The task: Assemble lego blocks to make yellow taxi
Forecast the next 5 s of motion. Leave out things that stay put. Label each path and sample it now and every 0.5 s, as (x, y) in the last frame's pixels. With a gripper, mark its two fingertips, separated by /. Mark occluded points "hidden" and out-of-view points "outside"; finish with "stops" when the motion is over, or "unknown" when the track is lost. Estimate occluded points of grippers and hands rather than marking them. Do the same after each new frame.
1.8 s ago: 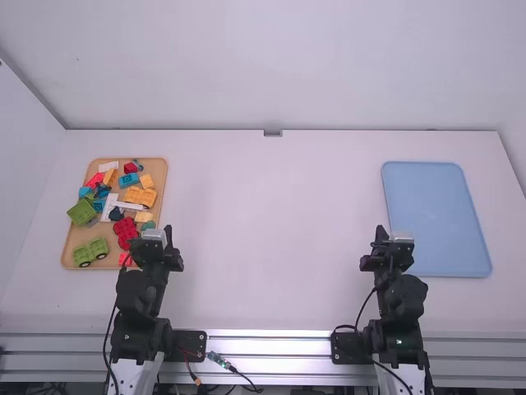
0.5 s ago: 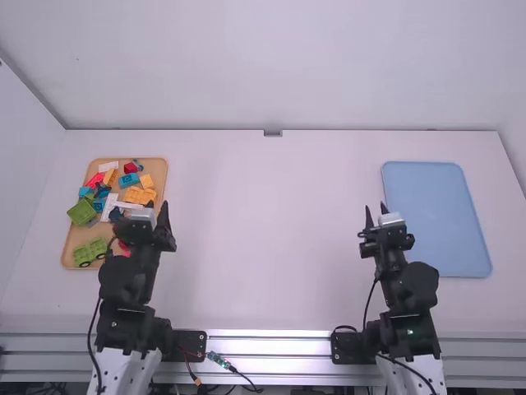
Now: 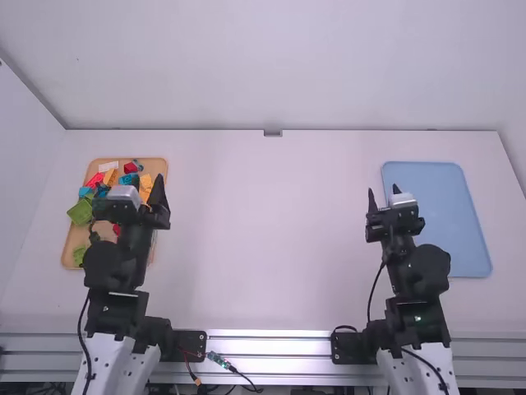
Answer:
robot's left gripper: (140, 177)/(160, 177) (150, 170)/(178, 166) (159, 178)/(191, 171) (160, 177)/(191, 167) (147, 177)/(174, 154) (128, 177)/(143, 148) (142, 197)/(156, 170) (142, 204)/(154, 181) (143, 208)/(155, 185) (143, 213)/(155, 191) (138, 213)/(150, 193)
robot's right gripper: (370, 190)/(391, 186) (364, 168)/(397, 164) (354, 147)/(396, 141) (335, 156)/(370, 151) (329, 167)/(362, 162) stops

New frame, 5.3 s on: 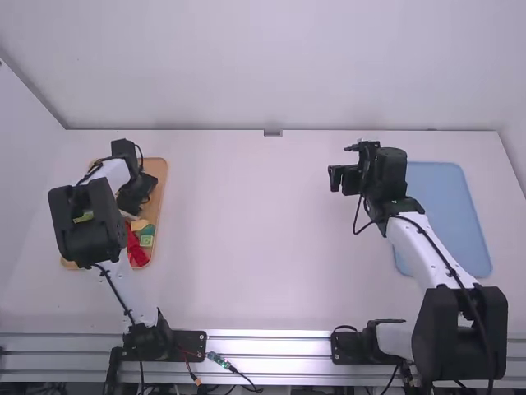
yellow wheeled car base: (137, 197) (137, 197) hidden hidden hidden hidden (265, 243) (268, 256) stops
robot's left gripper: (136, 212)/(149, 190) (136, 210)/(151, 189) (136, 212)/(149, 193) (137, 208)/(146, 195) (135, 193)/(147, 180) (228, 187)/(244, 195) (258, 239)/(260, 256) (262, 247)/(262, 265) (259, 237)/(258, 268) (196, 156)/(221, 179) (116, 198)/(139, 171)
robot's right gripper: (330, 168)/(362, 164) (330, 168)/(362, 164) (330, 168)/(362, 164) (330, 168)/(362, 164) (330, 168)/(362, 164) (336, 171)/(369, 168) (353, 168)/(388, 168) (349, 170)/(384, 170) stops

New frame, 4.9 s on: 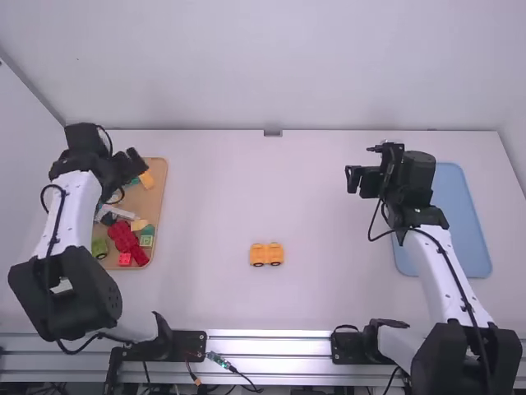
pale yellow brick: (140, 225) (140, 225) (140, 225) (140, 225) (140, 225) (141, 224) (141, 223) (141, 223) (141, 222) (136, 208) (140, 212)
long red brick: (140, 256) (140, 256) (140, 256) (140, 256) (140, 256) (140, 256) (140, 256) (140, 256) (145, 263) (201, 279) (201, 279)
small red square brick: (125, 259) (125, 259) (125, 259) (125, 259) (125, 259) (125, 259) (125, 259) (125, 259) (122, 267) (106, 317) (104, 309)
red wheeled car base: (124, 236) (124, 236) (124, 236) (124, 236) (124, 236) (123, 237) (122, 238) (122, 239) (133, 253) stops
dark navy block: (108, 219) hidden hidden hidden hidden hidden hidden hidden (118, 239) (113, 225) (118, 227)
robot's left gripper: (116, 185)/(144, 164) (134, 216)/(137, 188) (141, 234)/(140, 207) (134, 224)/(136, 198) (132, 224)/(136, 201) (134, 231)/(139, 208) (137, 234)/(140, 212) (137, 232)/(140, 214) (137, 230)/(140, 218) (130, 214)/(132, 202) (129, 217)/(133, 199)

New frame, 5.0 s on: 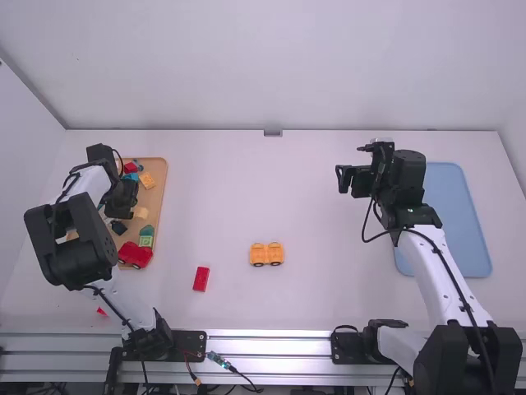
pale yellow brick: (140, 212) (140, 213) (140, 213) (141, 213) (141, 213) (141, 212) (139, 208) (136, 198) (148, 191) (198, 189) (223, 216)
robot's left gripper: (129, 217)/(133, 199) (132, 218)/(138, 193) (136, 222)/(142, 198) (137, 224)/(143, 203) (135, 224)/(142, 204) (136, 220)/(141, 206) (136, 217)/(140, 207) (130, 203)/(133, 195) (141, 195)/(146, 188) (190, 179)/(198, 176) (218, 210)/(226, 214)

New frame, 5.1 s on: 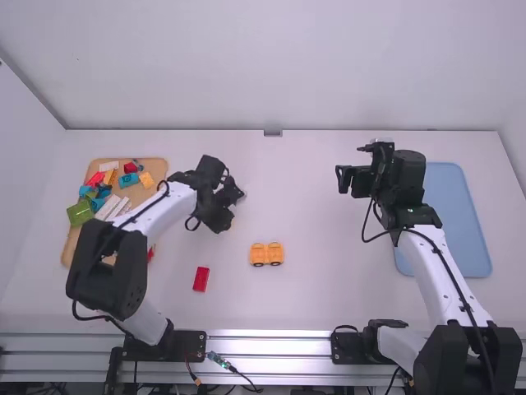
pale yellow brick: (226, 222) hidden hidden hidden hidden (227, 251) stops
robot's left gripper: (221, 219)/(227, 224) (230, 244)/(232, 252) (225, 254)/(226, 262) (226, 237)/(228, 268) (232, 221)/(233, 254) (224, 230)/(229, 263) (230, 234)/(231, 267) (232, 232)/(231, 263) (231, 230)/(232, 260) (232, 230)/(232, 261) (232, 238)/(232, 258)
robot's right gripper: (337, 168)/(371, 165) (337, 168)/(371, 165) (337, 168)/(371, 165) (337, 168)/(371, 165) (337, 170)/(370, 167) (307, 220)/(324, 190) (295, 239)/(303, 203) (283, 248)/(290, 216) (270, 269)/(274, 237) (267, 268)/(272, 236) (265, 270)/(268, 239)

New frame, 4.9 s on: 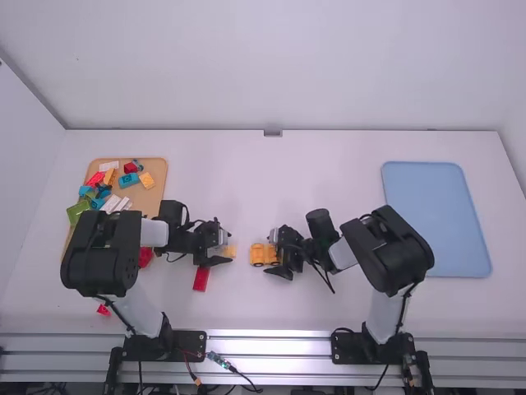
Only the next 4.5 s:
pale yellow brick: (227, 251) (227, 251) (227, 250) (227, 249) (227, 248) (229, 246) (236, 243) (250, 244) (255, 249) (256, 250)
robot's left gripper: (232, 236)/(232, 260) (231, 238)/(231, 259) (231, 243)/(232, 261) (231, 243)/(232, 255) (232, 247)/(232, 251) (232, 244)/(232, 251) (234, 237)/(235, 244) (254, 238)/(254, 245) (260, 244)/(260, 251) (260, 245)/(260, 252)

